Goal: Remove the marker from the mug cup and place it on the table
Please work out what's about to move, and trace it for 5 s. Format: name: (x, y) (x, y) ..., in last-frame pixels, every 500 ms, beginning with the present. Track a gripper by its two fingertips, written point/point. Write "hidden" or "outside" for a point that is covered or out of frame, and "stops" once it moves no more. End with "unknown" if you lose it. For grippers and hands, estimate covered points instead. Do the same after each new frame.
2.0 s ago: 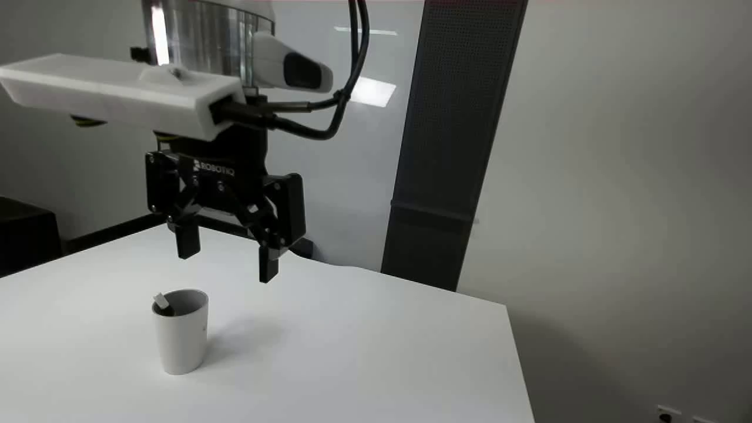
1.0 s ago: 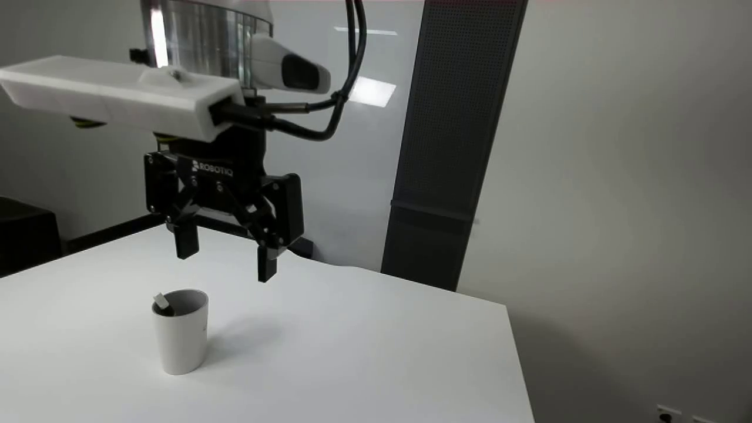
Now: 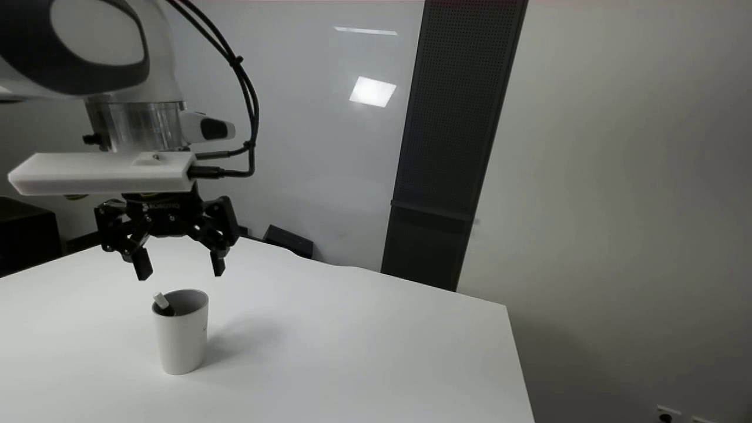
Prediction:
gripper: (219, 271)/(151, 275) (212, 279)/(148, 288) (197, 283)/(134, 292) (203, 285)/(140, 301) (205, 278)/(145, 302) (197, 278)/(141, 301) (193, 282)/(139, 306) (196, 282)/(143, 305) (199, 279)/(146, 302) (198, 278)/(147, 300) (187, 285)/(159, 297)

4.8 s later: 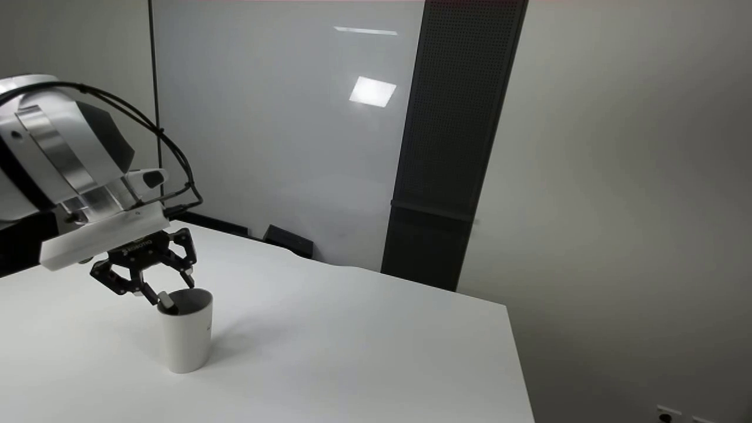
black and white marker: (181, 325) (188, 323) (194, 321) (219, 294) (247, 259) (274, 223) (295, 300) (309, 356) hidden hidden (323, 422)
white mug: (186, 330) (191, 329) (196, 329) (219, 325) (227, 324) stops
gripper: (192, 282)/(155, 299) (182, 289)/(168, 295) (186, 288)/(172, 294) (210, 262)/(197, 267) (229, 230)/(215, 233) (269, 188)/(256, 191) (320, 228)/(305, 231) (317, 344)/(299, 342) outside/(283, 419) outside/(311, 421) (338, 400)/(323, 397)

